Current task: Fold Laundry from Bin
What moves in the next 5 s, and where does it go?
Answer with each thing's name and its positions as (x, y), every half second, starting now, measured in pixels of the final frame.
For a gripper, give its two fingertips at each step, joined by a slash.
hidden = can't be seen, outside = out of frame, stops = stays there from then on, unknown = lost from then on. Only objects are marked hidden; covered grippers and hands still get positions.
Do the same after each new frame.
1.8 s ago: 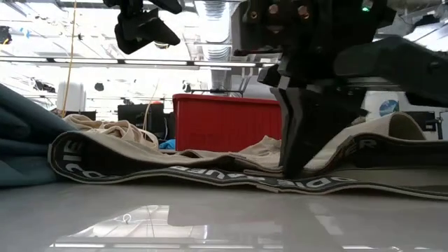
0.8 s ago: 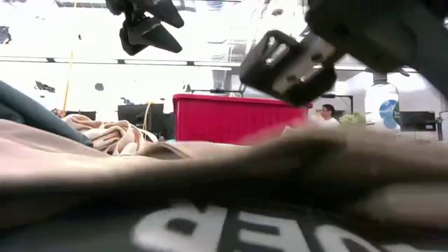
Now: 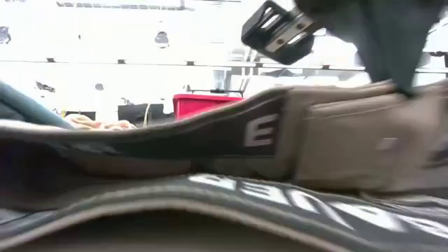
khaki shorts with black waistband: (245, 172) (241, 149) (255, 122) (254, 122) (255, 124) (264, 123) (277, 116) (281, 106) (259, 116) (237, 125) (214, 157)
robot's left gripper: outside outside (141, 74)/(141, 74) (112, 157)/(112, 157) (144, 118)/(144, 118) (199, 157)/(199, 157) (177, 216)/(177, 216) (175, 171)/(175, 171) outside outside outside
robot's right gripper: (382, 93)/(380, 94) (278, 89)/(277, 90) (238, 45)/(238, 45) (234, 45)/(234, 45) (241, 37)/(240, 37) (240, 41)/(240, 42) outside outside outside outside outside

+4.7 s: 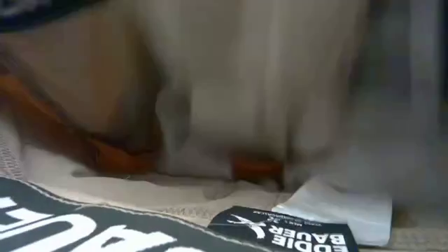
khaki shorts with black waistband: (231, 126) (203, 178) (199, 178) (203, 176) (221, 171) (238, 166) (249, 162) (245, 163) (234, 161) stops
robot's left gripper: outside outside outside outside outside (183, 33)/(183, 33) (175, 124)/(175, 124) (115, 174)/(115, 174) (126, 111)/(126, 111) (166, 48)/(168, 42) (219, 73)/(213, 67)
robot's right gripper: outside outside outside (280, 219)/(280, 219) (211, 125)/(211, 128) (293, 28)/(291, 31) outside (343, 6)/(342, 7) (347, 63)/(339, 64) (377, 126)/(351, 127) (359, 154)/(339, 150)

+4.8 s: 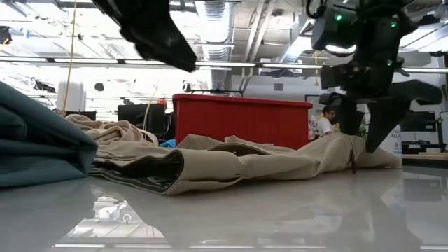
khaki shorts with black waistband: (234, 161) (234, 161) (234, 161) (234, 160) (233, 160) (232, 160) (230, 159) (233, 153) (243, 135) (253, 102) (266, 84)
robot's left gripper: (193, 66)/(194, 59) (201, 63)/(177, 40) (235, 53)/(217, 37) (241, 106)/(243, 108) (237, 116)/(241, 119) (219, 148)/(219, 161) (175, 182)/(171, 199) (166, 186)/(166, 187) (156, 101)/(156, 101) (53, 5)/(53, 5) outside
robot's right gripper: (367, 152)/(344, 148) (353, 153)/(336, 149) (344, 151)/(333, 149) (341, 150)/(329, 147) (334, 149)/(324, 146) (334, 149)/(324, 146) (332, 148)/(324, 146) (334, 148)/(334, 148) (360, 124)/(360, 124) outside (377, 6)/(376, 7)

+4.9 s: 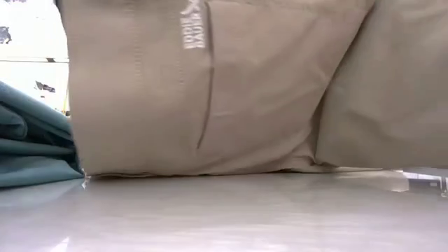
khaki shorts with black waistband: (266, 80) (266, 98) (259, 119) (227, 128) (210, 136) (197, 143) (203, 149) (204, 150) (204, 150) (209, 150) (225, 151)
robot's left gripper: outside outside (161, 22)/(161, 22) (143, 59)/(143, 59) (98, 91)/(98, 91) (86, 108)/(86, 108) (82, 123)/(87, 127) (121, 86)/(130, 90) (184, 105)/(191, 105) (143, 157)/(149, 159) (130, 175)/(130, 179)
robot's right gripper: outside (346, 40)/(345, 41) (301, 86)/(300, 86) (259, 100)/(259, 100) (234, 127)/(234, 127) (231, 140)/(231, 140) (242, 142)/(243, 139) (260, 101)/(261, 104) (289, 116)/(290, 123) (309, 105)/(311, 110) (273, 116)/(279, 120)

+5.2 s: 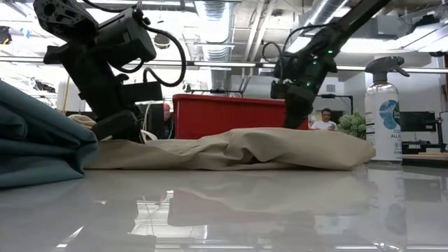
khaki shorts with black waistband: (234, 151) (237, 151) (239, 151) (230, 150) (227, 152) (227, 153) (227, 153) (223, 153) (220, 153) (217, 154) (216, 155)
robot's right gripper: (280, 132)/(281, 136) (291, 149)/(287, 151) (296, 156)/(295, 157) (281, 123)/(281, 123) (286, 135)/(285, 133) (307, 82)/(301, 90) (360, 130)/(341, 133) (352, 164)/(332, 157) (349, 155)/(348, 155) (340, 141)/(338, 141) (331, 133)/(326, 131)

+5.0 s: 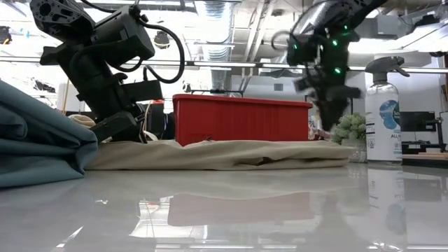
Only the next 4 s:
khaki shorts with black waistband: (216, 155) (216, 155) (216, 155) (216, 155) (216, 155) (216, 155) (212, 153) (206, 150) (201, 148)
robot's left gripper: (135, 174)/(133, 180) (170, 146)/(172, 150) (172, 132)/(178, 133) (157, 96)/(161, 95) (140, 128)/(144, 124) (122, 139)/(123, 138) (98, 142)/(97, 143) (95, 154)/(94, 153) (123, 123)/(123, 123)
robot's right gripper: (331, 133)/(326, 131) (253, 90)/(255, 95) (251, 106)/(253, 109) (242, 87)/(243, 91) (251, 94)/(249, 101) stops

